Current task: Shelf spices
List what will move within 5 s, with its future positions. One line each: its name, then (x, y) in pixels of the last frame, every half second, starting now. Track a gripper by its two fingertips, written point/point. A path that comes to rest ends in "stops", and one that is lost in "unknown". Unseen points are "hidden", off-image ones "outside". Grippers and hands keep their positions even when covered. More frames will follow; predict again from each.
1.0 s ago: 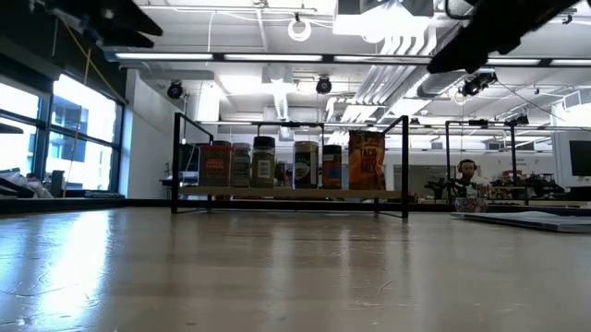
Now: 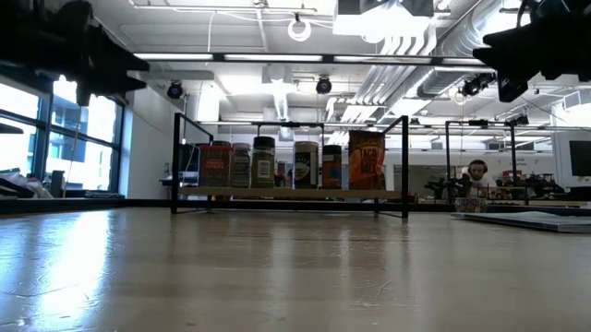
robot's left gripper: (148, 83)/(151, 67) (162, 85)/(162, 68) (162, 98)/(162, 83) (160, 102)/(149, 84) stops
robot's right gripper: (482, 38)/(473, 49) (482, 62)/(472, 73) stops

